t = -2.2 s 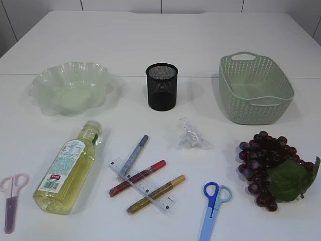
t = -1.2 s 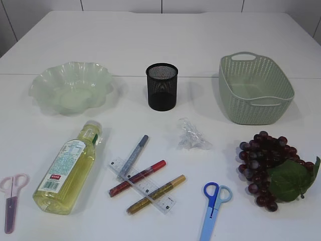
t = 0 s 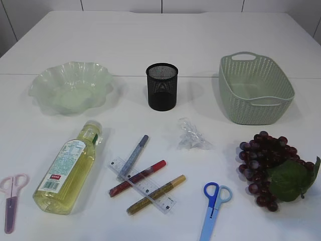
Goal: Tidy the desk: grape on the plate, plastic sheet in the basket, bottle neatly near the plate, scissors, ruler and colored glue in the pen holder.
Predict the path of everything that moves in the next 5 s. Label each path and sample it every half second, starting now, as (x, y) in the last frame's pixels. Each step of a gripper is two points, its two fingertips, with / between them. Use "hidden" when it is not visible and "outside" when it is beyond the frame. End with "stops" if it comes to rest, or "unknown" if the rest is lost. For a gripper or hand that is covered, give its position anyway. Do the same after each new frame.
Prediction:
bunch of dark red grapes with leaves: (277, 171) (277, 171) (277, 171) (277, 171) (278, 171) (278, 170) (279, 169) (279, 170) (280, 169) (286, 165) (290, 164)
robot's right gripper: outside (309, 138)/outside (284, 151)/(315, 142) (277, 172)/(304, 161) (277, 179)/(302, 167) (276, 180)/(300, 169) (284, 177)/(295, 172) (287, 185)/(298, 180) (292, 173)/(304, 170) (301, 156)/(315, 154) (307, 140)/(320, 139)

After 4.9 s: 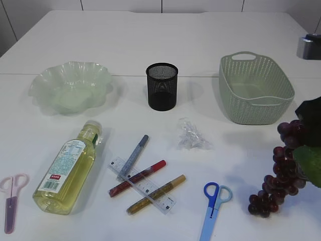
bunch of dark red grapes with leaves: (290, 166) (291, 159) (290, 142) (288, 125) (283, 103) (273, 82) (263, 70) (257, 70) (257, 66) (255, 61) (255, 65)
robot's left gripper: outside outside outside outside outside/(3, 124) (66, 101)/(82, 120) (147, 92)/(165, 114) (202, 88)/(222, 112) (223, 89)/(246, 114) (232, 78)/(256, 104) (242, 90)/(262, 113)
robot's right gripper: (307, 151)/(320, 149) (306, 118)/(318, 117) (302, 105)/(314, 105) (296, 75)/(308, 76) (287, 53)/(299, 55) (270, 29)/(281, 34) outside/(270, 7) outside/(268, 5) outside/(266, 3) outside outside

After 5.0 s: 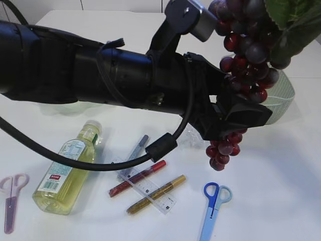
bunch of dark red grapes with leaves: (255, 65) (257, 64) (260, 76) (264, 119) (255, 129) (213, 109) (148, 54) (91, 32) (66, 34) (64, 44) (66, 55)
robot's left gripper: (241, 88)/(263, 112) (249, 98)/(256, 105) (255, 102)/(262, 109) (256, 103)/(262, 109) (242, 99)/(248, 104) (196, 87)/(203, 90) (127, 30)/(134, 32) (65, 0)/(73, 1) (41, 12)/(48, 12) (51, 31)/(57, 31) (56, 52)/(62, 52)
robot's right gripper: outside outside outside/(264, 6) outside/(270, 14) (272, 21)/(299, 27) (280, 25)/(308, 28) (289, 28)/(317, 29) stops

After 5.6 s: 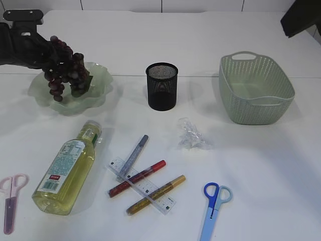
bunch of dark red grapes with leaves: (68, 69) (70, 76) (74, 83) stops
robot's left gripper: (51, 56)/(58, 56) (50, 64)/(65, 64) (47, 64)/(64, 64) (44, 41)/(61, 41) (96, 5)/(105, 7) (67, 43)/(75, 44) (16, 64)/(32, 61) outside/(4, 48) outside outside outside
robot's right gripper: (289, 28)/(318, 29) (289, 28)/(318, 29) (289, 28)/(318, 29) (289, 29)/(318, 29) (275, 42)/(304, 42) (272, 43)/(301, 44) (272, 42)/(301, 45) (269, 55)/(300, 60) (265, 90)/(295, 95) (239, 109)/(267, 104) (199, 115)/(222, 108)

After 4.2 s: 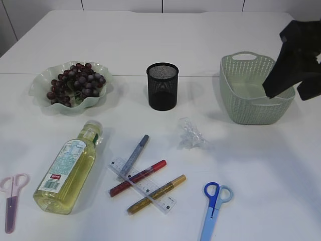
crumpled clear plastic sheet: (193, 136) (193, 136) (193, 136) (193, 136) (194, 136) (198, 144) (201, 153) (203, 157) stops
robot's right gripper: (269, 91)/(299, 94) (216, 111)/(243, 103) (192, 123)/(214, 116) (186, 133)/(206, 126) (183, 137)/(202, 129) (184, 144)/(203, 136) (190, 153)/(210, 145) (174, 137)/(194, 131) (178, 122)/(199, 116) (185, 136)/(207, 129) (184, 139)/(206, 131)

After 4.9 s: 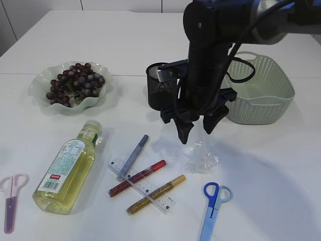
crumpled clear plastic sheet: (203, 157) (203, 157) (203, 157) (203, 157) (203, 157) (202, 160) (199, 140) (218, 114) (241, 88) (256, 75) hidden
robot's right gripper: (184, 139)/(205, 131) (192, 152)/(214, 143) (195, 158)/(216, 148) (193, 156)/(214, 147) (191, 153)/(209, 145) (200, 146)/(201, 146) (201, 127)/(202, 127) (230, 66)/(231, 66) (279, 55)/(280, 55) (262, 60)/(269, 61) (252, 58)/(275, 60)

